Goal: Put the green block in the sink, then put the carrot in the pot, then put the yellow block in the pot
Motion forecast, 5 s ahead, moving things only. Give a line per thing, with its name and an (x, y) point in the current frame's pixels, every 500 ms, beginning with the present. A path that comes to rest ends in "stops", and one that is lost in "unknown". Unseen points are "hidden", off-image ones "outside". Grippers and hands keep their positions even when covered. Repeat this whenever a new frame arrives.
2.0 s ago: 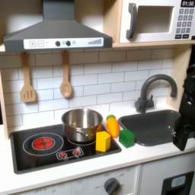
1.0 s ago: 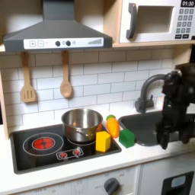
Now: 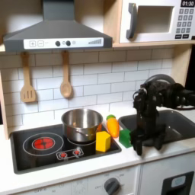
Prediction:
green block: (127, 138) (127, 138) (127, 138) (127, 138) (128, 139) (128, 138) (130, 135) (134, 128) (141, 125) (149, 123) (152, 127)
gripper: (148, 146) (140, 146) (131, 143) (131, 144) (129, 140) (126, 138) (127, 135) (132, 122) (142, 113) (148, 119) (150, 127)

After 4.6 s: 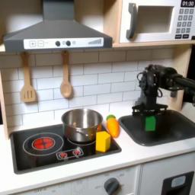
green block: (150, 123) (152, 128) (153, 133) (153, 138) (152, 144) (152, 143) stops
orange toy carrot: (113, 126) (113, 126) (113, 126) (113, 126) (113, 126) (113, 126) (113, 126) (113, 126) (112, 125) (109, 123) (119, 124)
gripper: (149, 122) (151, 127) (150, 130) (151, 141) (150, 143) (152, 140) (151, 133) (140, 122) (126, 120) (119, 119) (121, 106)

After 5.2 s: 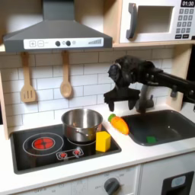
orange toy carrot: (119, 124) (119, 124) (120, 124) (119, 125) (120, 125) (120, 114) (110, 110) (98, 111) (90, 116) (79, 124) (81, 125)
gripper: (120, 105) (116, 116) (121, 118) (118, 124) (118, 124) (118, 112) (111, 102) (96, 111) (87, 114) (74, 114) (85, 114)

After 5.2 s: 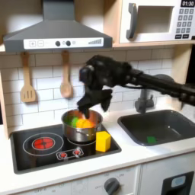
orange toy carrot: (83, 124) (78, 126) (81, 125) stops
yellow block: (103, 141) (103, 141) (103, 141) (103, 141) (104, 142) (104, 142) (107, 139) (111, 127) (101, 111) (91, 113) (93, 115)
gripper: (95, 109) (102, 116) (107, 131) (109, 142) (105, 142) (104, 142) (107, 139) (113, 127) (101, 110) (90, 112) (93, 115)

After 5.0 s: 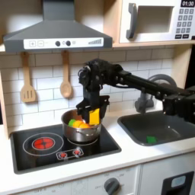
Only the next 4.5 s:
orange toy carrot: (80, 125) (77, 125) (76, 126) stops
yellow block: (93, 115) (91, 122) (90, 126) stops
gripper: (93, 115) (95, 111) (100, 101) (100, 109) (100, 127) (94, 138) (88, 148) (83, 148) (79, 149) (81, 151)

